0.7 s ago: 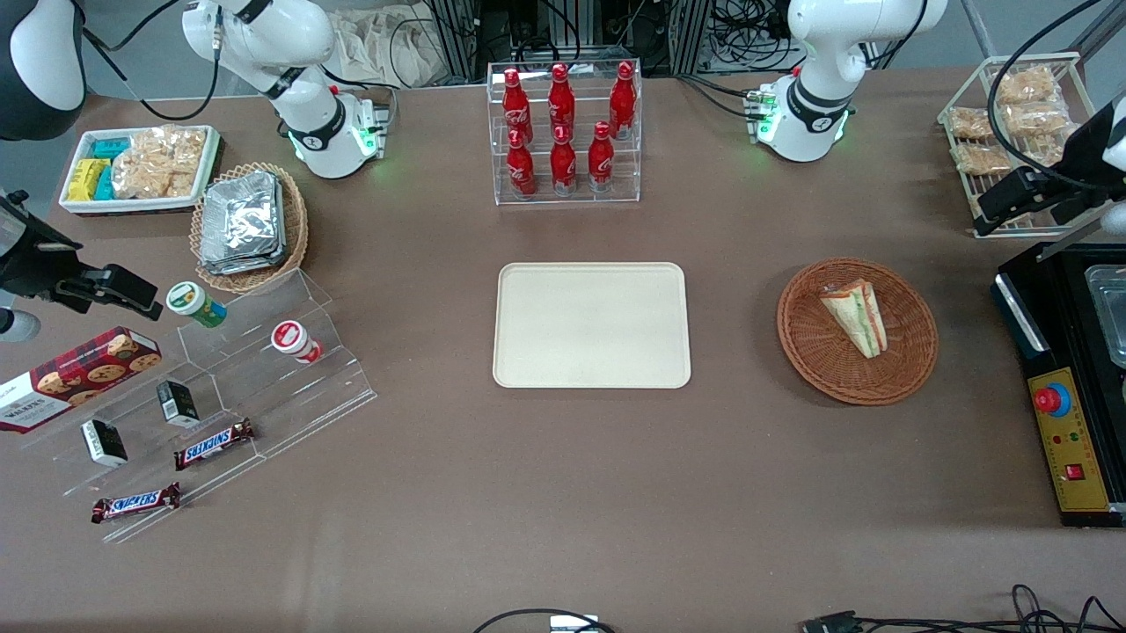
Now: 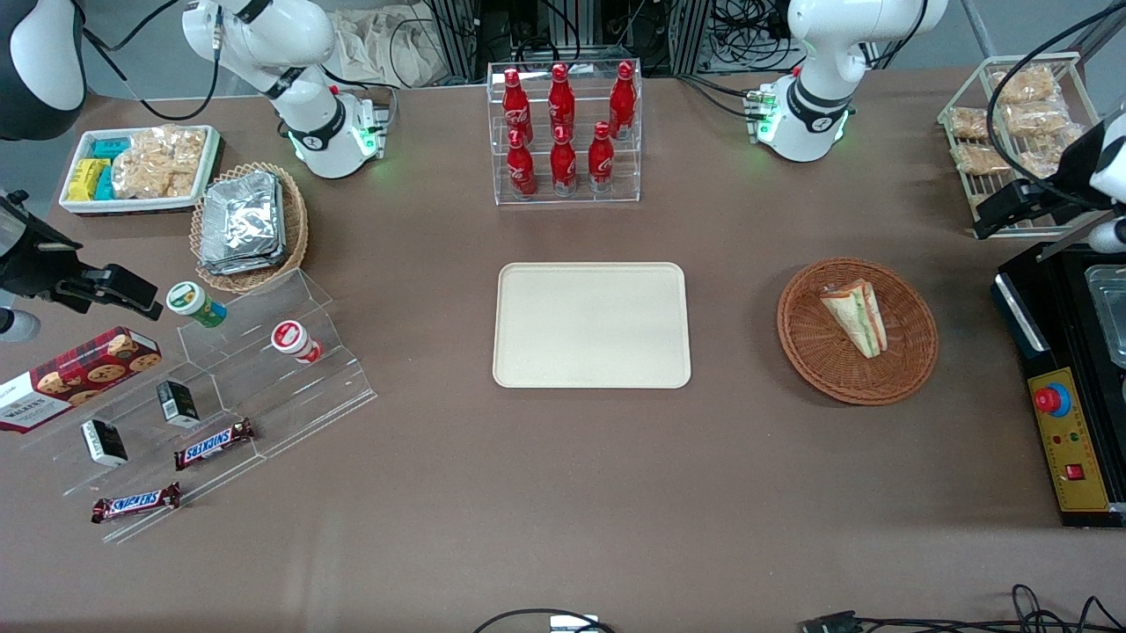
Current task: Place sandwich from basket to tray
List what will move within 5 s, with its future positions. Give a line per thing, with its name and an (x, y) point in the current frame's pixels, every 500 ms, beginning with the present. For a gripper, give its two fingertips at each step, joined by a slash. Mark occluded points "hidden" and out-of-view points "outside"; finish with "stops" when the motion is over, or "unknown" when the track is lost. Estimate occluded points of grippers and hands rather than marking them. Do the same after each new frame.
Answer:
wrapped triangular sandwich: (857, 316) (857, 316) (857, 316) (857, 316) (857, 316) (857, 316) (893, 297) (963, 258) (814, 238) (730, 268) (678, 313)
gripper: (981, 232)/(1051, 218) (923, 278)/(977, 253) (864, 303)/(906, 275) (844, 315)/(883, 288) (837, 318)/(873, 293) (846, 313)/(862, 302) (884, 290)/(893, 285) (969, 235)/(983, 232) (814, 208)/(829, 208) (696, 213)/(710, 213) (670, 274)/(681, 274)

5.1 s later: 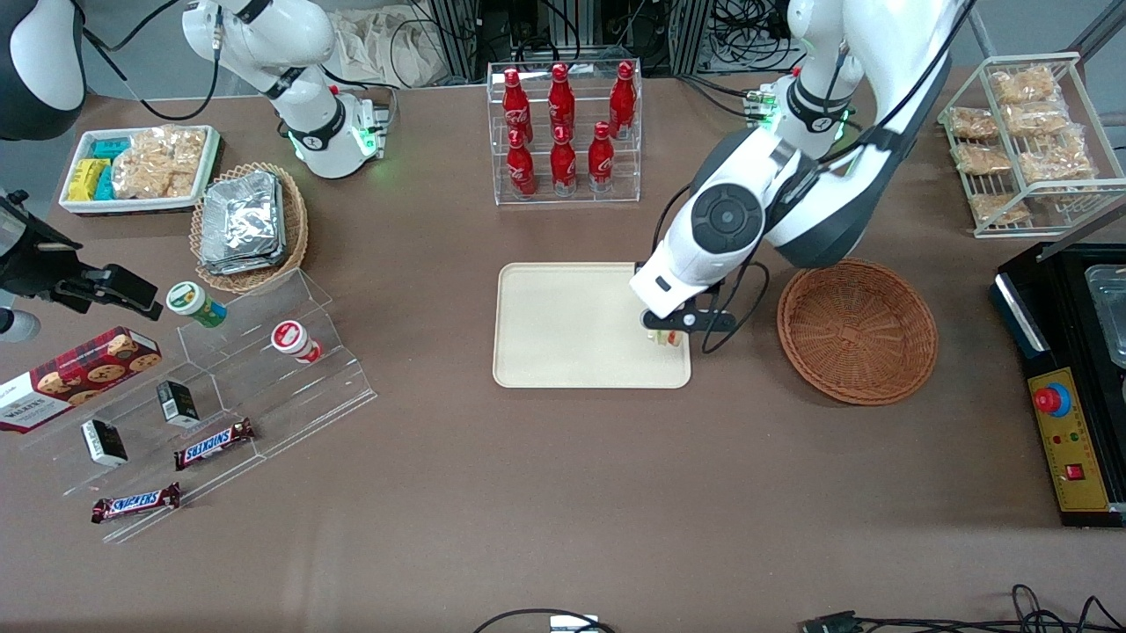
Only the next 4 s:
gripper: (665, 284)/(676, 284) (657, 299)/(667, 300) (658, 310)/(667, 310) (656, 311)/(674, 311) (645, 313)/(690, 311) (673, 307)/(729, 301) (779, 305)/(848, 297) (912, 295)/(984, 285) (922, 282)/(990, 274)

